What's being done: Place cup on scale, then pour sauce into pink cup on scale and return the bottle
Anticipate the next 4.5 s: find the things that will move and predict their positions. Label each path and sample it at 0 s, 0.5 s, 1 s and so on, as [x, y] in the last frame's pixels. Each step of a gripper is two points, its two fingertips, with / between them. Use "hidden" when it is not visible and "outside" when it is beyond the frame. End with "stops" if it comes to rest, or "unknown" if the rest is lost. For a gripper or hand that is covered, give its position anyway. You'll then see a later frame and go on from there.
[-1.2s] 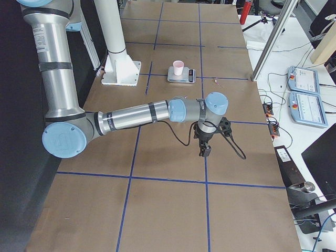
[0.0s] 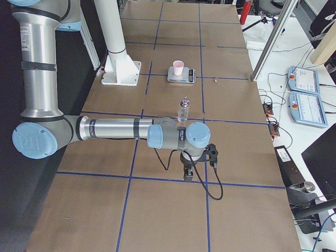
robot's right gripper: [185, 158]/[186, 177] [184, 161]/[184, 180] [184, 162]/[185, 181] [185, 162]/[185, 181] [185, 162]/[185, 181] [187, 163]/[187, 182] [191, 164]/[191, 183] stops

